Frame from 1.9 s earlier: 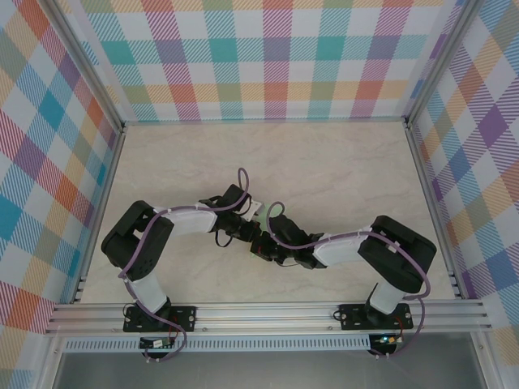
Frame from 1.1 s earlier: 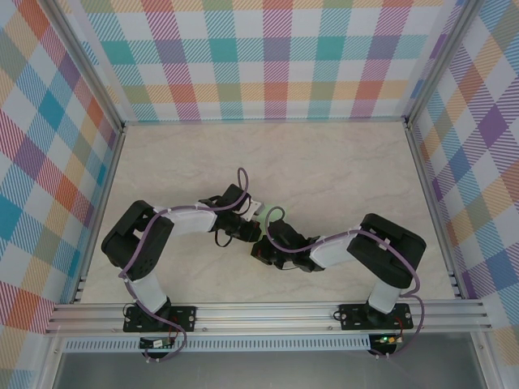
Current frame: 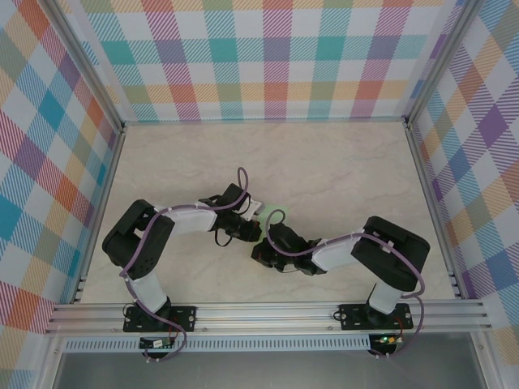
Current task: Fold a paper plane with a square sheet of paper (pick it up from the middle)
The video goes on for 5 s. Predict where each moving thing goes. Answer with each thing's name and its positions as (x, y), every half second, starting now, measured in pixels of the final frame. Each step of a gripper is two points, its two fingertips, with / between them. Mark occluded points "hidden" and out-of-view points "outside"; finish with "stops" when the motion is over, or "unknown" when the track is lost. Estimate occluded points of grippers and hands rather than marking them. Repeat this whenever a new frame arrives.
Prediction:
robot's right gripper: (252, 255)/(252, 255) (259, 247)/(259, 247) (259, 249)/(259, 250) (261, 245)/(262, 246) (266, 240)/(267, 241) (268, 242)/(269, 243) (275, 231)/(276, 232) (276, 236)/(277, 237) (278, 226)/(280, 227) (282, 231)/(284, 232) (284, 223)/(285, 225)

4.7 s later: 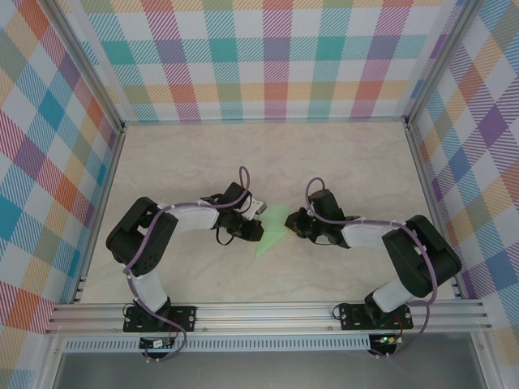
robot's left gripper: (261, 237)/(262, 238) (261, 237)/(262, 238) (261, 237)/(262, 238) (261, 237)/(262, 238) (245, 232)/(252, 233) (266, 241)/(268, 241) (267, 251)/(269, 250) (257, 259)/(259, 258) (258, 248)/(260, 247) (263, 250)/(263, 250) (262, 250)/(262, 250)
robot's right gripper: (285, 224)/(287, 226) (283, 229)/(285, 230) (284, 222)/(286, 223) (277, 231)/(278, 231) (278, 231)/(279, 232) (279, 231)/(280, 232) (279, 231)/(280, 232) (279, 232)/(280, 232) (279, 231)/(280, 232) (279, 231)/(281, 232) (268, 235)/(268, 235)

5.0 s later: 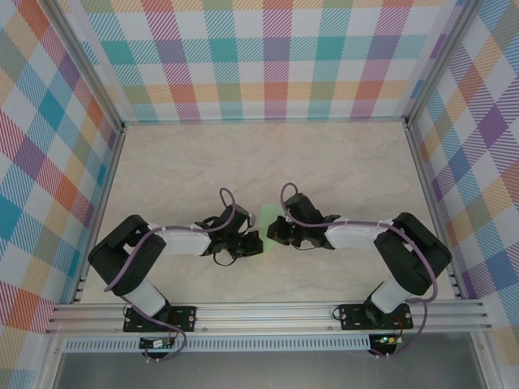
robot's left gripper: (262, 250)/(262, 250) (261, 250)/(261, 250) (261, 250)/(261, 250) (261, 250)/(261, 250) (260, 252)/(260, 252) (262, 248)/(263, 248) (250, 264)/(251, 264) (258, 242)/(260, 242) (264, 237)/(266, 237) (261, 239)/(262, 239) (261, 240)/(262, 240)
robot's right gripper: (268, 234)/(269, 235) (269, 242)/(270, 242) (289, 227)/(290, 228) (277, 223)/(279, 224) (274, 234)/(274, 234) (274, 234)/(274, 234) (275, 234)/(275, 235) (278, 228)/(284, 231) (286, 227)/(294, 232) (283, 231)/(291, 236) (280, 228)/(287, 232)

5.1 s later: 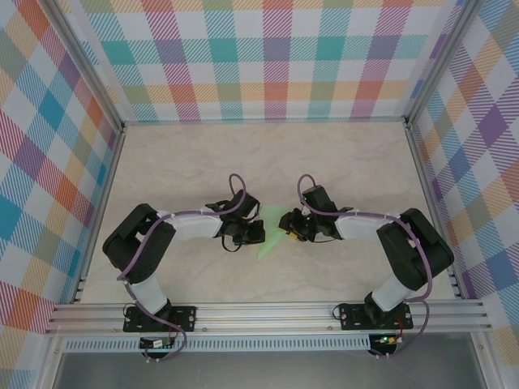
robot's left gripper: (261, 240)/(262, 240) (261, 240)/(262, 239) (259, 240)/(262, 240) (256, 240)/(261, 239) (247, 237)/(257, 236) (257, 248)/(270, 250) (260, 251)/(275, 253) (259, 253)/(269, 254) (262, 253)/(266, 253) stops
robot's right gripper: (280, 227)/(286, 232) (278, 224)/(285, 229) (274, 219)/(280, 222) (276, 218)/(278, 219) (278, 222)/(279, 223) (271, 215)/(276, 218) (270, 215)/(274, 218) (269, 216)/(273, 219) (270, 216)/(274, 219) (282, 207)/(293, 213) (287, 223)/(291, 226)

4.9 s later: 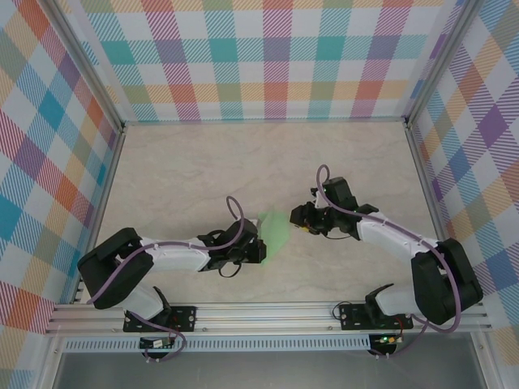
robot's right gripper: (289, 220)/(295, 224) (275, 232)/(277, 233) (265, 233)/(266, 234) (260, 232)/(261, 233) (261, 232)/(262, 233) (259, 229)/(261, 230) (260, 234)/(261, 235) (261, 234)/(262, 235) (261, 234)/(262, 235) (261, 234)/(263, 235) (266, 229)/(269, 230)

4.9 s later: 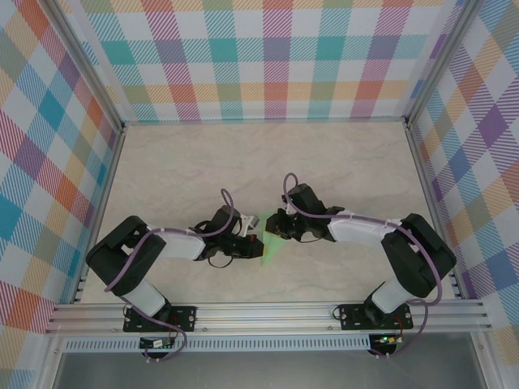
robot's left gripper: (265, 252)/(265, 252) (264, 252)/(264, 252) (262, 252)/(262, 252) (262, 252)/(262, 252) (262, 252)/(262, 252) (262, 252)/(262, 252) (260, 253)/(261, 253) (260, 255)/(261, 254) (259, 256)/(262, 256) stops

